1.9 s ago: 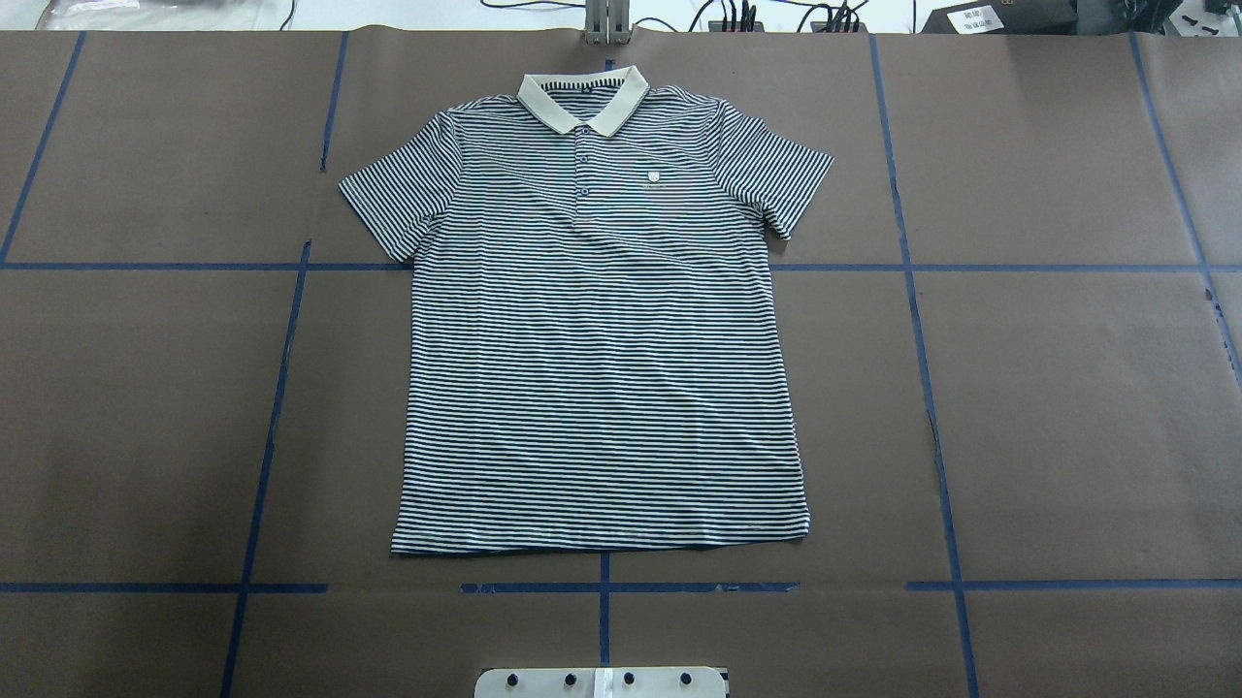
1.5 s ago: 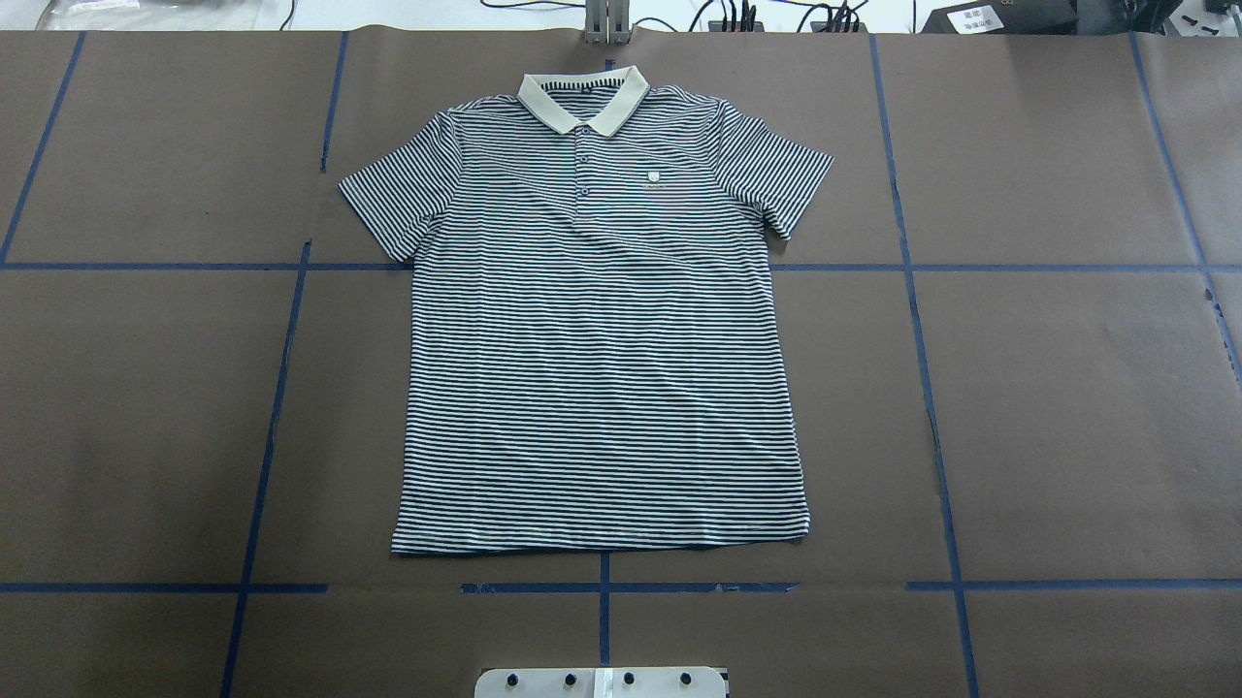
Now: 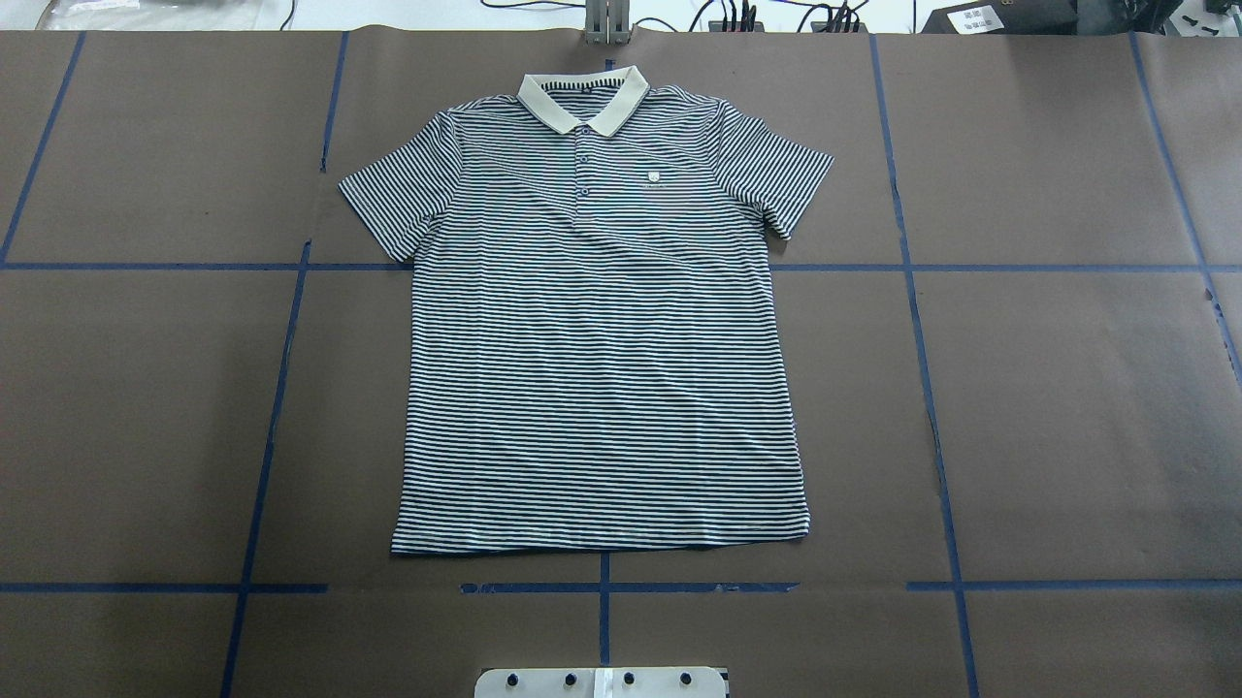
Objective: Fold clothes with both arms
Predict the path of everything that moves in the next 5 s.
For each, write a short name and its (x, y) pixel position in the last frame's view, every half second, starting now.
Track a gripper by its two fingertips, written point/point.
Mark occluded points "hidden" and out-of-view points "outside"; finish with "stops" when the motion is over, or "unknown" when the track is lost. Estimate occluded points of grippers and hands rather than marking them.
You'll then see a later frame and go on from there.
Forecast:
robot's right gripper: outside (1059, 86)/(1121, 84) (899, 108)/(962, 107) (840, 133)/(891, 131) (815, 143)/(859, 142) (805, 151)/(845, 149) (806, 163)/(841, 161) (809, 166)/(842, 163) (811, 167)/(840, 165) (814, 167)/(836, 166) (822, 161)/(823, 160)

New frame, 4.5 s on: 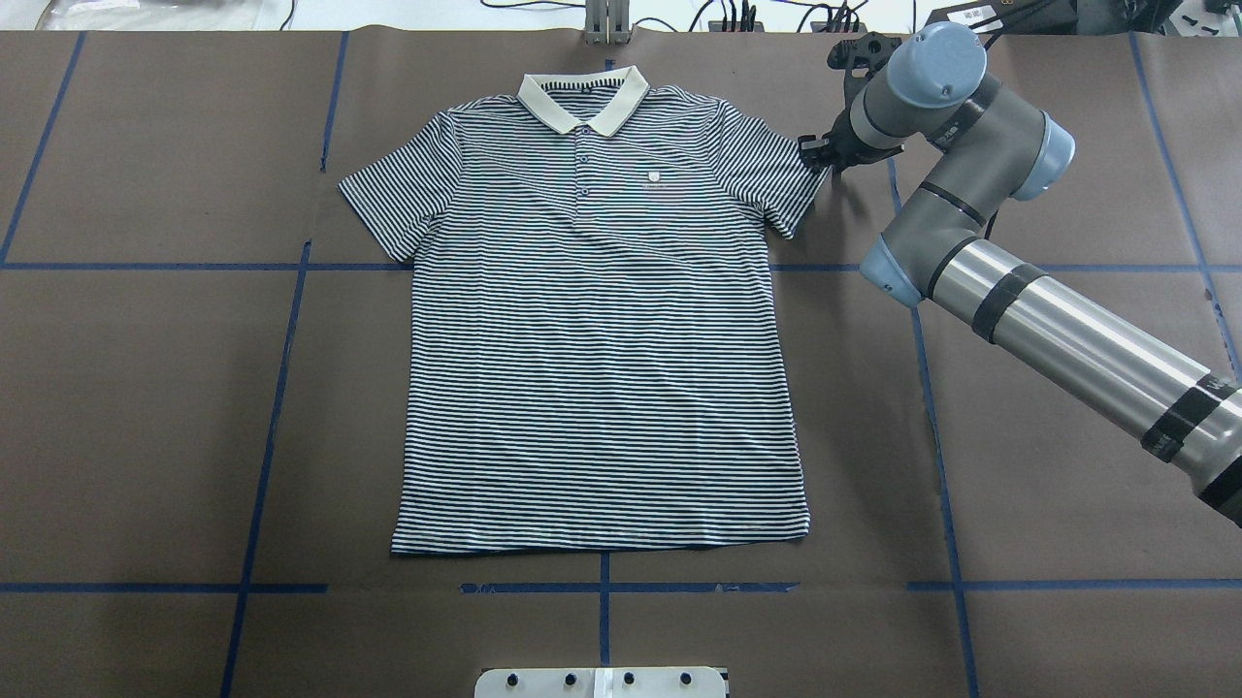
robot's left gripper: outside outside outside outside outside outside outside (55, 71)/(114, 100) (234, 122)/(290, 127) (313, 160)/(359, 160) (331, 175)/(373, 176)
robot's right gripper: (814, 167)/(836, 166) (822, 160)/(823, 160) (798, 139)/(799, 139) (707, 140)/(708, 140) (671, 139)/(672, 139) (640, 129)/(672, 132) (670, 62)/(742, 61) (838, 25)/(911, 20) (942, 27)/(1012, 17) (952, 32)/(1021, 22) (952, 33)/(1022, 23)

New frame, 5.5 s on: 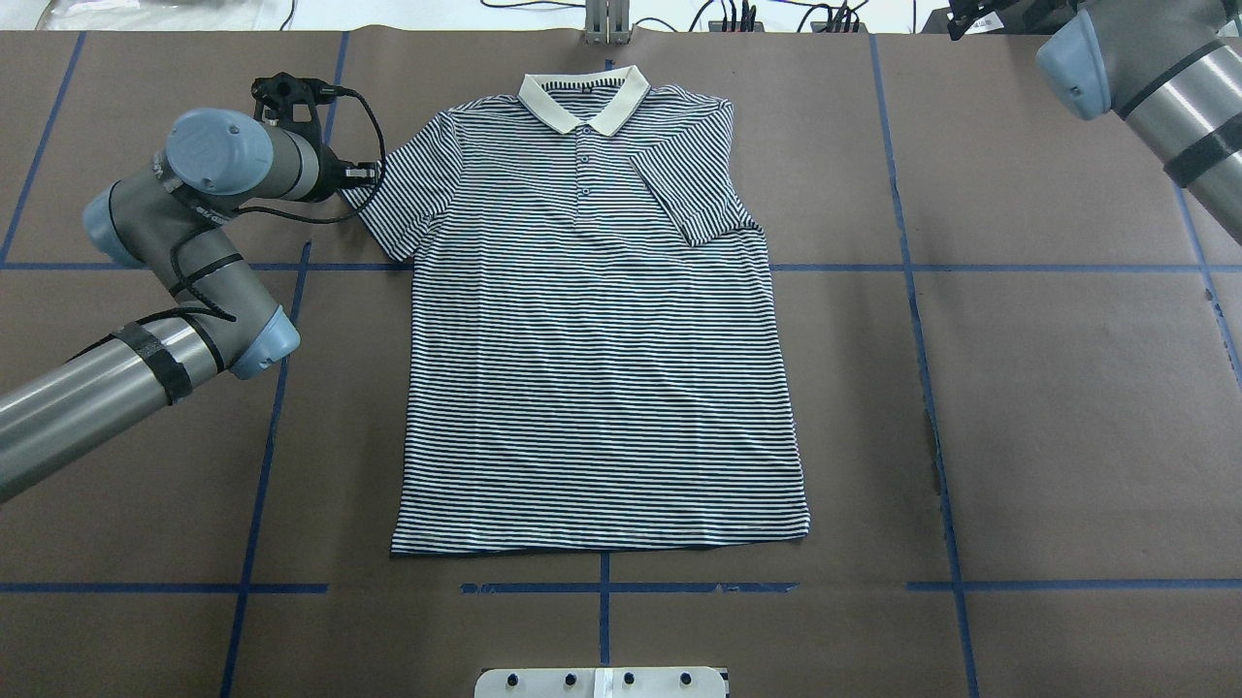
robot's left gripper: (338, 180)/(373, 181) (359, 182)/(363, 182) (401, 155)/(403, 155) (481, 146)/(483, 146) (495, 153)/(512, 153) (477, 159)/(545, 165) (422, 229)/(496, 237) (378, 393)/(452, 395) (390, 510)/(442, 503) (387, 524)/(432, 517) (387, 529)/(429, 523)
robot's right gripper: (952, 34)/(1022, 23) (954, 36)/(1024, 26) (955, 36)/(1025, 26) (957, 39)/(1027, 29) (955, 41)/(1025, 31) (911, 75)/(982, 70) (816, 220)/(890, 233) (775, 408)/(852, 423) (767, 433)/(844, 447) stops

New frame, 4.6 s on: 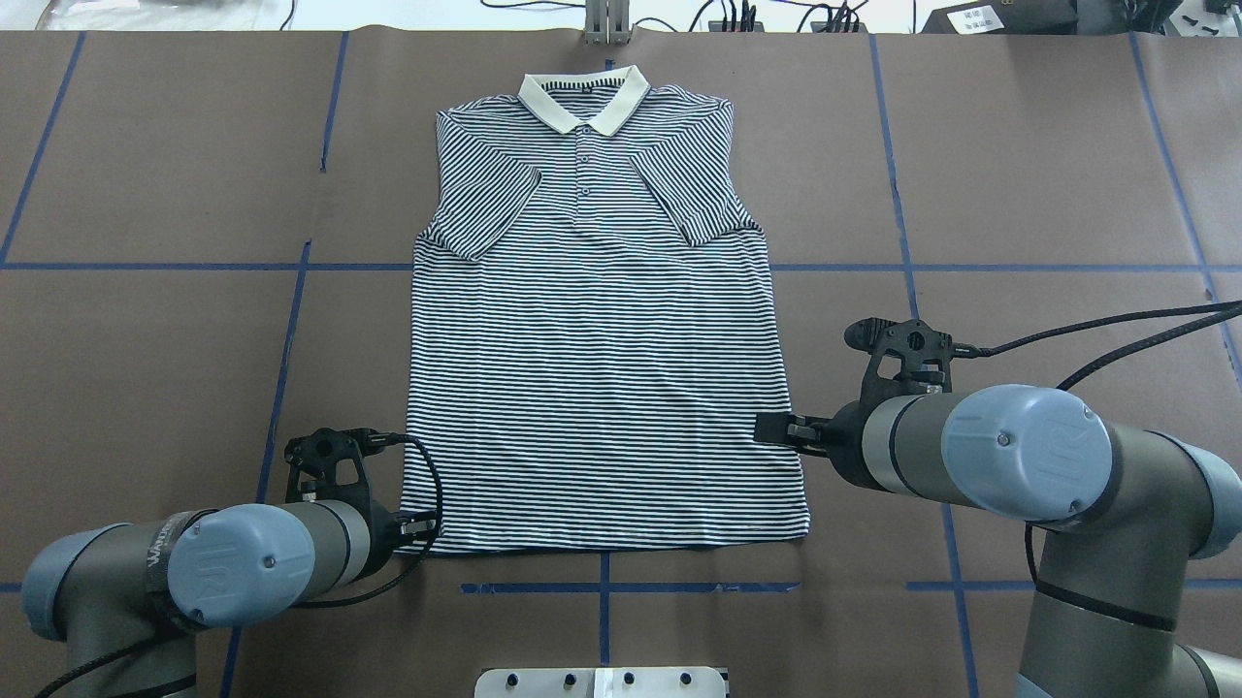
striped polo shirt: (596, 326) (596, 326) (596, 326) (596, 326) (596, 326) (596, 326) (596, 326) (596, 326) (596, 335) (598, 393) (606, 400)
robot's left gripper: (386, 526)/(431, 519) (387, 531)/(429, 525) (407, 535)/(417, 533) (415, 536)/(417, 536) (421, 537)/(422, 536) (422, 536)/(424, 536) (424, 537)/(426, 536) (425, 537)/(426, 536) (426, 536)/(427, 536) (375, 579)/(377, 578) (343, 511)/(345, 511)
robot's right gripper: (767, 433)/(844, 447) (768, 433)/(845, 447) (768, 432)/(845, 446) (763, 444)/(837, 461) (767, 478)/(824, 491) (768, 499)/(819, 509) (774, 514)/(823, 523) (782, 518)/(816, 524) (794, 519)/(795, 519) (854, 532)/(856, 533) (885, 499)/(887, 499)

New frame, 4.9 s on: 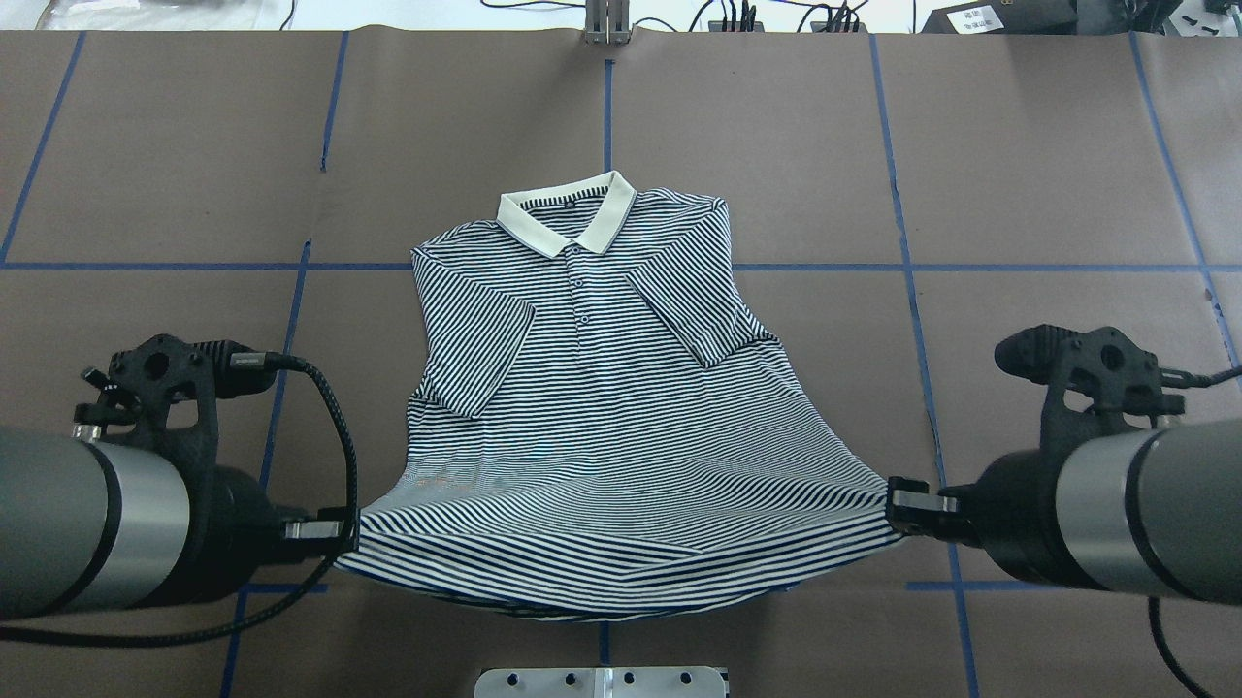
striped polo shirt: (607, 411) (596, 327) (593, 309) stops
robot's left gripper: (342, 530)/(344, 530) (342, 323)/(344, 323) (364, 222)/(365, 223) (391, 207)/(392, 207) (398, 212)/(400, 212) (370, 213)/(413, 219) (317, 228)/(390, 243) (334, 331)/(404, 333) (384, 399)/(423, 394) (401, 429)/(435, 424) (408, 436)/(438, 431)
robot's right gripper: (896, 516)/(898, 517) (837, 315)/(838, 316) (796, 182)/(797, 182) (757, 158)/(758, 158) (742, 177)/(743, 178) (727, 180)/(765, 186) (777, 159)/(843, 158) (800, 163)/(865, 160) (805, 163)/(870, 161) (811, 167)/(877, 165) (813, 168)/(878, 166)

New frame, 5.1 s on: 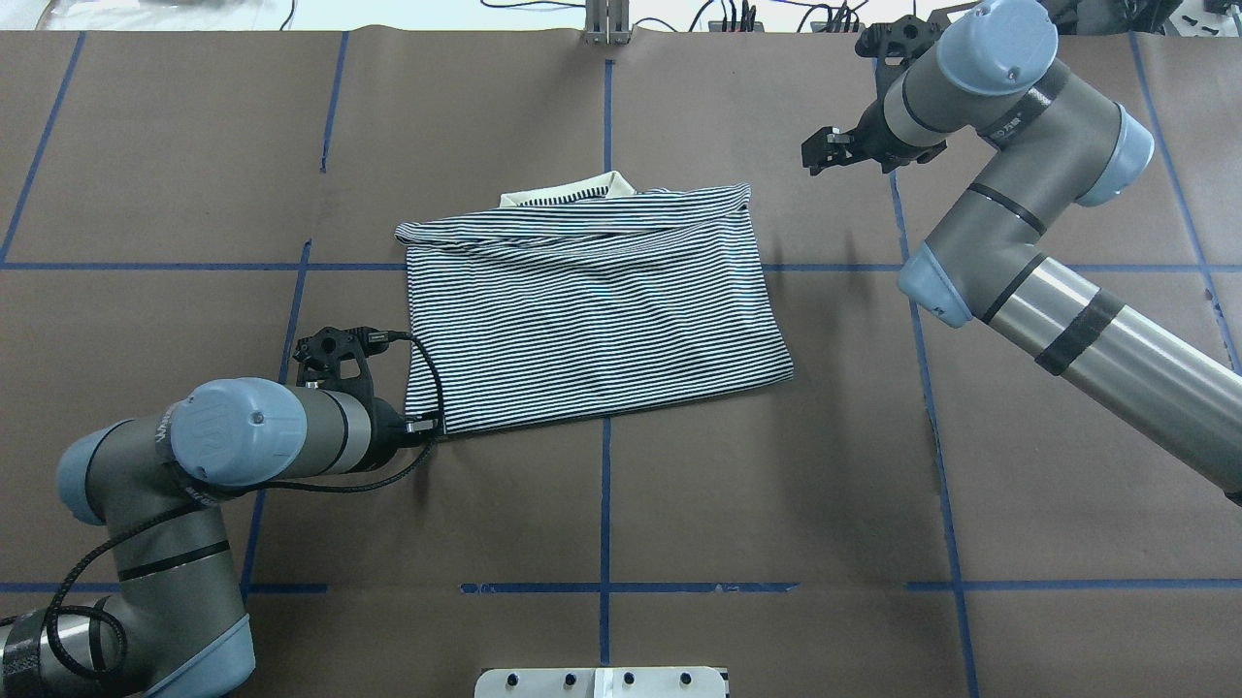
striped polo shirt: (590, 306) (590, 306) (590, 306) (590, 306) (576, 293) (532, 268) (488, 239) (471, 227) stops
robot's left gripper: (409, 435)/(440, 430) (409, 430)/(440, 425) (409, 429)/(437, 424) (422, 424)/(425, 423) (390, 368)/(392, 367) (327, 233)/(328, 233) (320, 138)/(322, 138) (269, 99)/(306, 111) (233, 90)/(298, 112) stops
robot's right gripper: (813, 169)/(879, 166) (814, 169)/(879, 167) (814, 169)/(880, 167) (814, 170)/(880, 167) (814, 171)/(879, 168) (813, 171)/(878, 168) (809, 169)/(875, 167) (756, 153)/(822, 162) (633, 137)/(691, 161) (569, 150)/(621, 177) (567, 171)/(615, 196)

